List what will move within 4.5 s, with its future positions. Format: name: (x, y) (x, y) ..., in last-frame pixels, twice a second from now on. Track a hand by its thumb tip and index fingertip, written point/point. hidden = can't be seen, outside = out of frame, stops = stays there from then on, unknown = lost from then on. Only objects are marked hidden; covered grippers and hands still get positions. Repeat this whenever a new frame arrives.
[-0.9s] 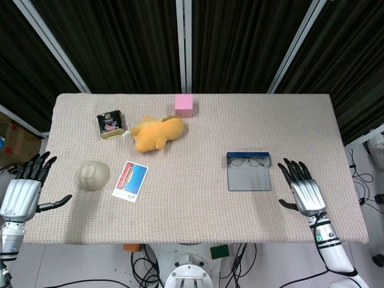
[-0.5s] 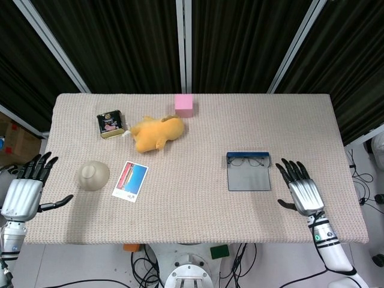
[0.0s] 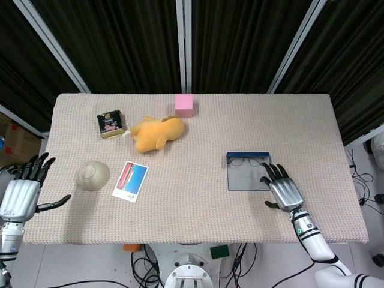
blue folding glasses case: (248, 170) (248, 170) (248, 170) (244, 166) (242, 157) (242, 159) (246, 167) (260, 184) (258, 172) (257, 172)
thin-framed eyeglasses: (247, 161) (247, 161) (247, 161) (242, 156) (241, 151) (241, 152) (246, 165) (260, 184) (257, 172) hidden
right robot hand: (265, 202)/(261, 179) (254, 197)/(249, 177) (252, 191)/(248, 178) (248, 185)/(244, 175) (245, 172)/(242, 164) (243, 175)/(241, 167) (250, 178)/(251, 174) (266, 191)/(268, 189) (260, 178)/(262, 175) (263, 174)/(256, 140)

